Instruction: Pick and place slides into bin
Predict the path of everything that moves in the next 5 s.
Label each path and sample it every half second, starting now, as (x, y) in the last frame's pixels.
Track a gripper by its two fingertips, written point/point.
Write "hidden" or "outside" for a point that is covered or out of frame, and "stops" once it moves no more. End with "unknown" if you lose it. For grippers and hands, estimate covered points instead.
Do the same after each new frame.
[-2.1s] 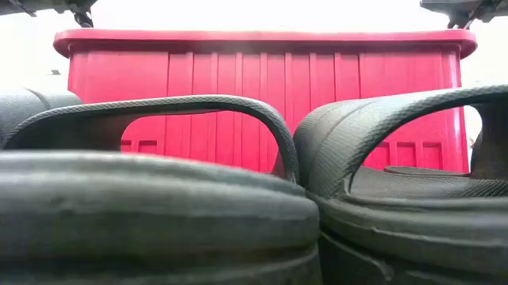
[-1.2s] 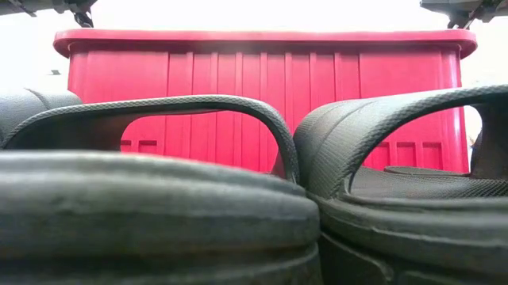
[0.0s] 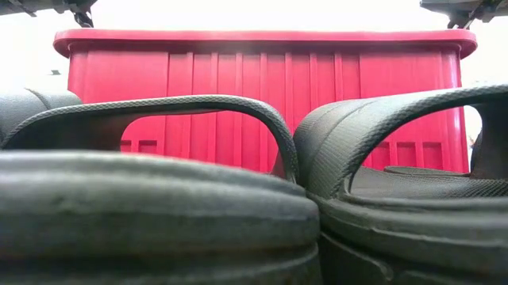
left gripper: (97, 2)/(90, 3) (96, 1)/(90, 3) (92, 5)/(86, 7) (95, 24)/(71, 25) (104, 20)/(9, 20) outside outside outside outside outside outside
right gripper: (420, 3)/(422, 6) (420, 3)/(422, 6) (420, 3)/(422, 6) (420, 1)/(422, 4) (418, 7)/(420, 10) (429, 16)/(430, 25) (468, 10)/(471, 20) (489, 6)/(495, 7) (493, 4)/(498, 6) outside outside

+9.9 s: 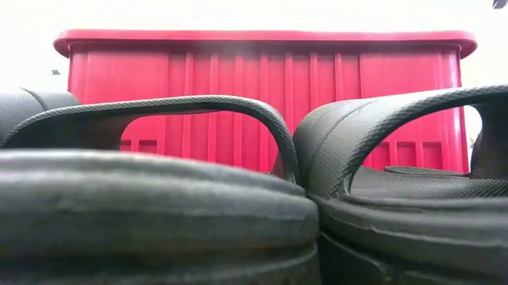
black slide sandal: hidden (200, 25) (189, 38) hidden hidden hidden hidden hidden hidden hidden hidden
left gripper: outside (198, 22)/(187, 25) (192, 33)/(178, 34) (189, 48)/(174, 48) (186, 62)/(170, 62) (181, 75)/(165, 75) (179, 78)/(163, 78) (179, 78)/(161, 78) (187, 78)/(155, 78) (187, 63)/(155, 63) (182, 20)/(171, 30)

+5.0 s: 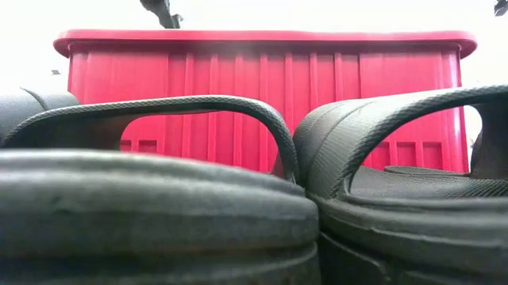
black slide sandal: (32, 127) (32, 127) (32, 127) (32, 127) (32, 127) (32, 127) (32, 127) (32, 127) (25, 117) (8, 71) (41, 22)

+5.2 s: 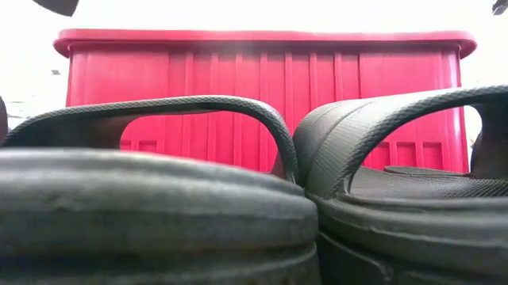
black slide sandal: (54, 2) hidden hidden (155, 2) (220, 3) (216, 24) (222, 33) hidden hidden hidden hidden
left gripper: outside outside outside outside outside (225, 20)/(211, 21) (226, 30)/(211, 32) (220, 61)/(204, 63) outside outside outside
right gripper: (493, 10)/(496, 15) (494, 13)/(498, 17) (489, 18)/(496, 20) (483, 25)/(490, 26) (482, 18)/(488, 20) (482, 18)/(488, 20) (485, 21)/(491, 22) stops

